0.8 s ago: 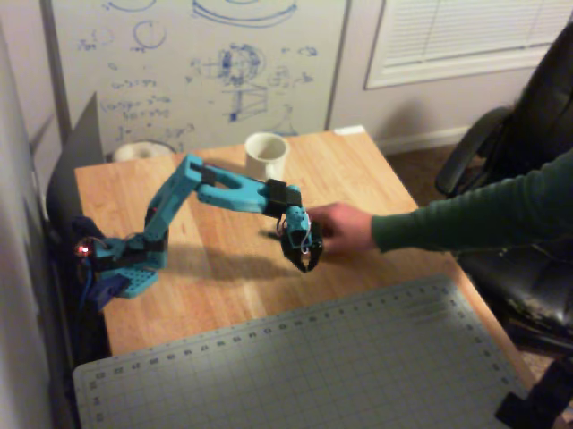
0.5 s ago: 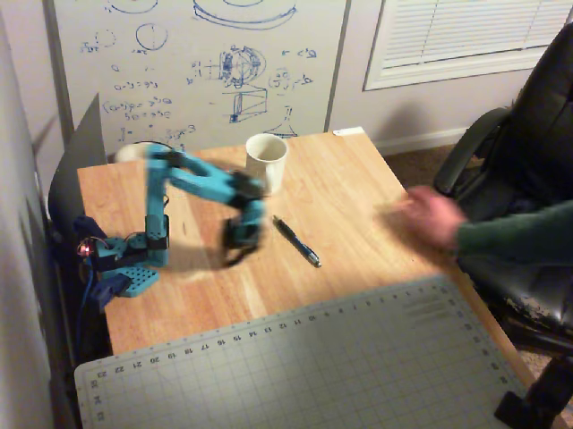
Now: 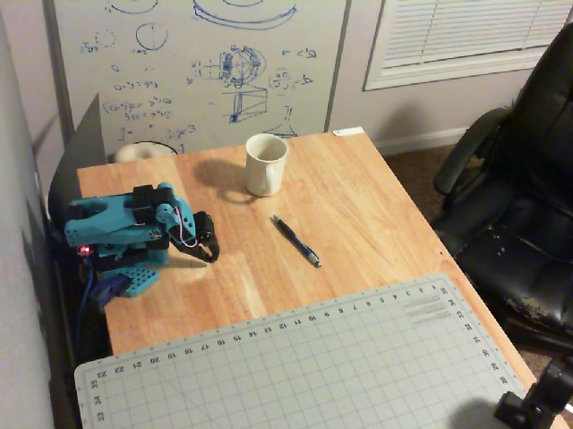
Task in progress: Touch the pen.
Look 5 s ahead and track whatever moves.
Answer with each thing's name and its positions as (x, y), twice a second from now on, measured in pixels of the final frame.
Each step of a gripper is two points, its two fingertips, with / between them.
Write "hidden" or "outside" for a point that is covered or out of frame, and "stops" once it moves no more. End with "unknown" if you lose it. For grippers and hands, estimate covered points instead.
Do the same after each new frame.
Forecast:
robot gripper: (211, 262)/(215, 260) (212, 262)/(216, 260) (212, 262)/(216, 260) (212, 262)/(216, 260) (212, 262)/(216, 260) (212, 260)/(215, 258) (210, 250)/(213, 248) (212, 235)/(216, 232) (230, 215)/(234, 212) (262, 202)/(267, 198) (283, 216)/(287, 214)

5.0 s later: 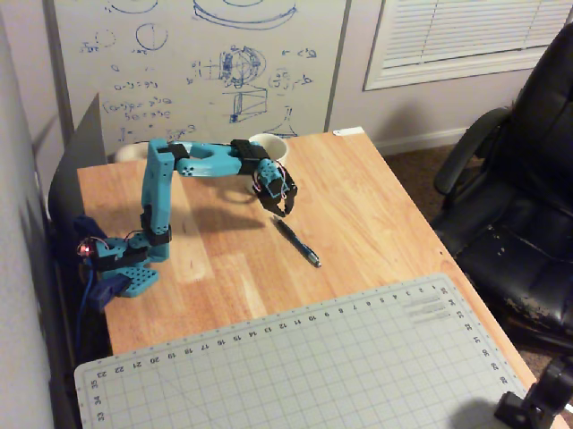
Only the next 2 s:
robot gripper: (283, 216)/(287, 214) (285, 230)/(290, 227) (286, 230)/(292, 227) (288, 229)/(295, 225) (288, 228)/(297, 223)

